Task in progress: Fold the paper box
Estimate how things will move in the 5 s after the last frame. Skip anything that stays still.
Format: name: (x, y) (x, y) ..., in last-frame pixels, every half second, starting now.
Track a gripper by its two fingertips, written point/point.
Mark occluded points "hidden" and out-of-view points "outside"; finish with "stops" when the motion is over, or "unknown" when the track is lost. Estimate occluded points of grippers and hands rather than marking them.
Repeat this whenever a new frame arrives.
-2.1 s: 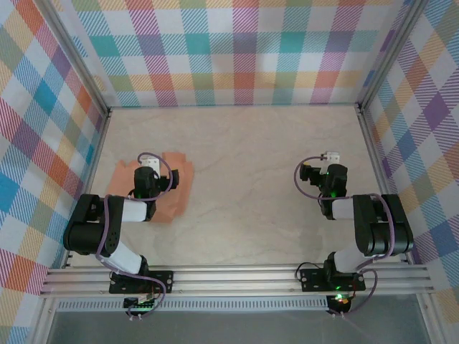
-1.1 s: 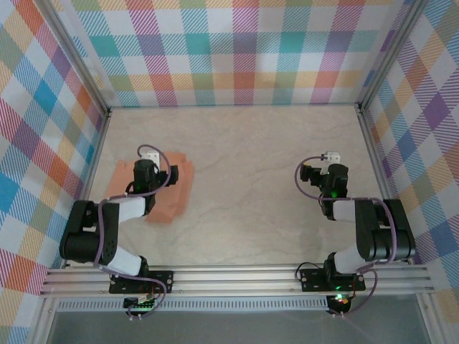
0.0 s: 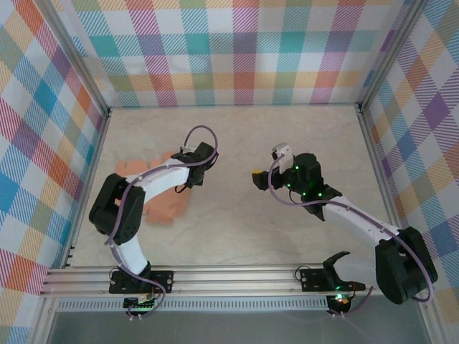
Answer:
salmon-pink paper box: (152, 187) (152, 187) (149, 188) (168, 186) (193, 183) (217, 180) (219, 180) (222, 179) stops
robot's left gripper: (170, 172)/(191, 175) (182, 178)/(196, 180) (187, 182)/(187, 182) (205, 169)/(205, 169) (243, 174)/(243, 174) (242, 175)/(256, 182) (200, 171)/(224, 171) (195, 180)/(217, 174) (195, 181)/(217, 174) (190, 171)/(213, 164) (169, 170)/(189, 159)
robot's right gripper: (254, 171)/(274, 159) (249, 175)/(268, 163) (249, 175)/(267, 165) (255, 170)/(275, 164) (283, 172)/(306, 170) (286, 176)/(309, 176) (270, 163)/(291, 167) (251, 175)/(263, 181) (252, 176)/(252, 177) (252, 171)/(253, 171) (254, 171)/(254, 171)

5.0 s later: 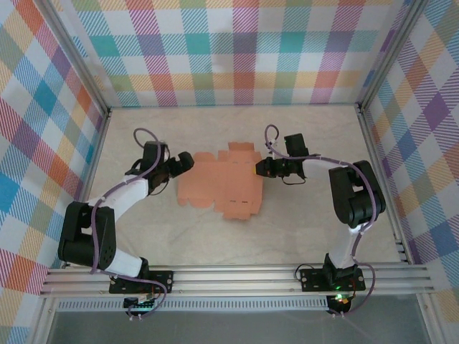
salmon-pink paper box: (224, 181) (226, 183) (230, 185) (231, 186) (232, 186) (231, 186) (232, 184) stops
robot's left gripper: (168, 171)/(188, 160) (169, 169)/(189, 163) (205, 145)/(213, 151) (221, 157)/(224, 161) (228, 163)/(229, 167) (231, 174)/(232, 175) (229, 171)/(231, 175) (225, 154)/(231, 164) (224, 158)/(228, 165) (230, 167)/(233, 173) (233, 167)/(237, 173)

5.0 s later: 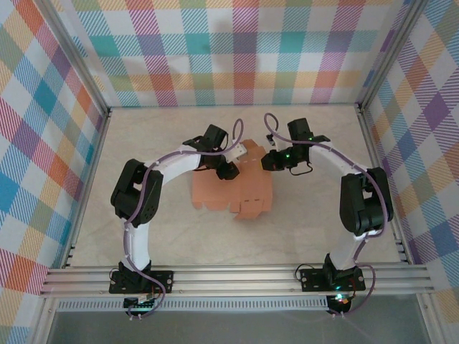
salmon-pink paper box: (235, 181) (238, 183) (233, 182) (229, 183) (227, 186) (227, 190) (225, 192) stops
robot's left gripper: (232, 167)/(237, 173) (216, 154)/(227, 164) (168, 175)/(191, 175) (173, 190)/(186, 184) (186, 188)/(189, 186) (186, 185)/(186, 185) (185, 186)/(185, 186) (183, 188)/(183, 188) stops
robot's right gripper: (260, 167)/(260, 167) (265, 168)/(265, 168) (259, 167)/(260, 167) (254, 166)/(254, 166) (252, 168)/(253, 168) (254, 166)/(263, 165) (256, 152)/(261, 153) (255, 163)/(257, 163) (257, 160)/(261, 161) (252, 161)/(254, 162) (251, 166)/(253, 167)

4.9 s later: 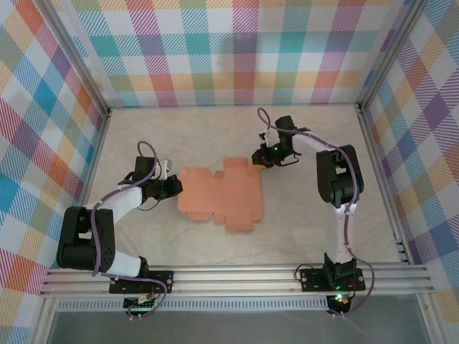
salmon-pink paper box: (223, 194) (222, 195) (222, 195) (222, 195) (222, 195) (222, 195) (222, 195) (229, 193) (239, 190) (249, 187) (248, 185)
robot's left gripper: (182, 188)/(182, 188) (181, 188)/(181, 188) (181, 189)/(181, 189) (181, 189)/(181, 189) (180, 189)/(180, 189) (180, 189)/(180, 189) (180, 189)/(180, 189) (181, 189)/(181, 189) (171, 183)/(186, 179) (170, 181)/(189, 174) (171, 178)/(190, 171)
robot's right gripper: (251, 165)/(252, 165) (252, 175)/(253, 175) (256, 182)/(257, 183) (254, 183)/(257, 183) (252, 167)/(262, 168) (254, 183)/(260, 187) (255, 191)/(259, 193) (255, 196)/(255, 196) (266, 181)/(266, 181) (279, 170)/(279, 170) (268, 165)/(268, 165)

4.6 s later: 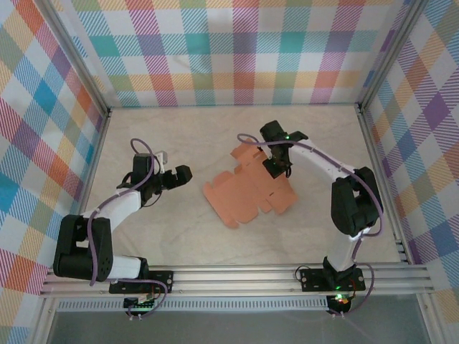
salmon-pink paper box: (251, 186) (248, 185) (244, 184) (241, 184) (238, 191) (234, 199) (236, 201) (238, 202) (241, 205) stops
robot's left gripper: (171, 180)/(190, 173) (171, 178)/(189, 170) (171, 171)/(189, 164) (173, 168)/(190, 160) (171, 169)/(188, 161) (170, 175)/(187, 168) (183, 184)/(194, 182) (195, 186)/(203, 185) (204, 192)/(211, 194) (208, 195)/(216, 200) (211, 197)/(219, 202)
robot's right gripper: (277, 168)/(277, 168) (266, 164)/(266, 164) (258, 171)/(258, 171) (248, 155)/(248, 155) (234, 167)/(234, 167) (235, 176)/(235, 176) (238, 178)/(238, 178) (239, 178)/(239, 178) stops

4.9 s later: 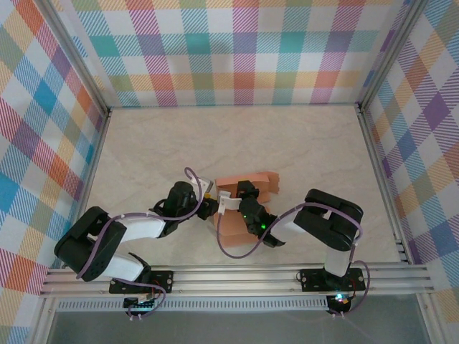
salmon-pink paper box: (242, 205) (242, 205) (242, 206) (243, 206) (242, 206) (242, 205) (241, 205) (240, 204) (239, 204) (237, 196) (238, 193)
robot's left gripper: (211, 196)/(219, 201) (212, 202)/(221, 207) (212, 199)/(221, 204) (215, 198)/(222, 202) (216, 197)/(222, 200) (219, 194)/(222, 195) (219, 192)/(221, 192) (219, 190)/(220, 190) (221, 189)/(221, 190) (219, 183)/(219, 183) (226, 178)/(226, 178)
robot's right gripper: (241, 180)/(241, 180) (242, 180)/(242, 180) (242, 182)/(242, 182) (243, 183)/(243, 183) (243, 184)/(243, 184) (244, 184)/(244, 184) (243, 184)/(243, 184) (243, 184)/(243, 182) (237, 185)/(246, 171) (260, 153)/(283, 143) (275, 148)/(291, 154)

